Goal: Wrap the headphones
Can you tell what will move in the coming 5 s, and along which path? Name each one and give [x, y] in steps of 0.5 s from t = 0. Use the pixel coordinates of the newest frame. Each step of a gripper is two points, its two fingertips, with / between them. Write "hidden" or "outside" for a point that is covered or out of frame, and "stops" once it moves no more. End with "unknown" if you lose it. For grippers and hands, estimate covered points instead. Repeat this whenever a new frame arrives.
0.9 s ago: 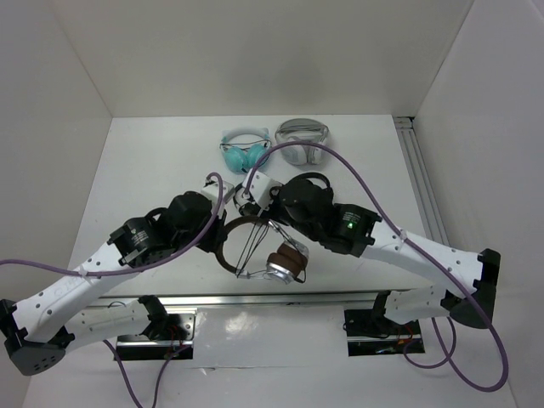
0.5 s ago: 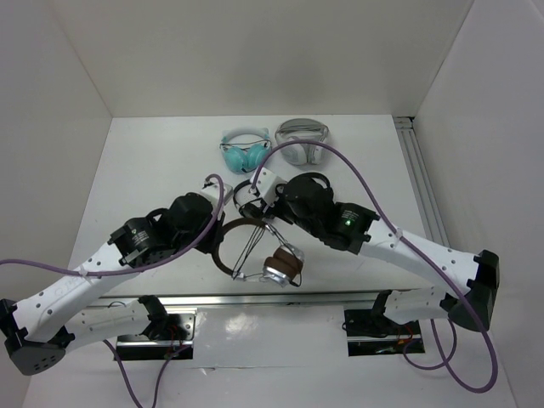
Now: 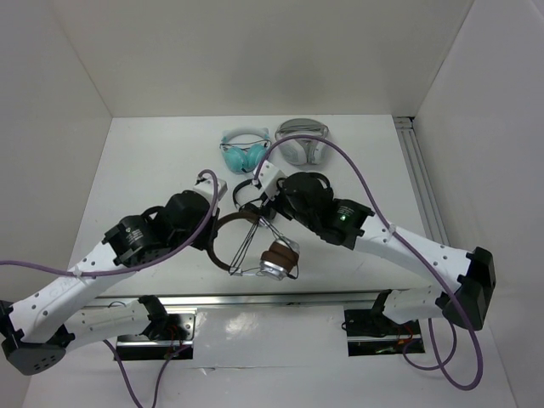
brown and silver headphones: [254, 247] [248, 260] [245, 255] [251, 269] [259, 267] [269, 261] [278, 255] [286, 254] stops
robot's left gripper: [216, 233]/[216, 233] [210, 237]/[210, 237] [207, 237]/[207, 237] [213, 244]/[213, 244] [221, 245]/[221, 245] [233, 249]/[233, 249] [242, 246]/[242, 246] [248, 252]/[248, 252] [235, 254]/[254, 251] [215, 227]/[244, 221] [141, 247]/[167, 240]
robot's right gripper: [276, 197]/[281, 190] [288, 189]/[303, 175] [281, 190]/[297, 175] [273, 192]/[289, 177] [274, 187]/[293, 174] [294, 160]/[319, 153] [300, 165]/[324, 158] [308, 167]/[332, 160] [299, 179]/[329, 169] [309, 191]/[339, 181] [356, 215]/[385, 209]

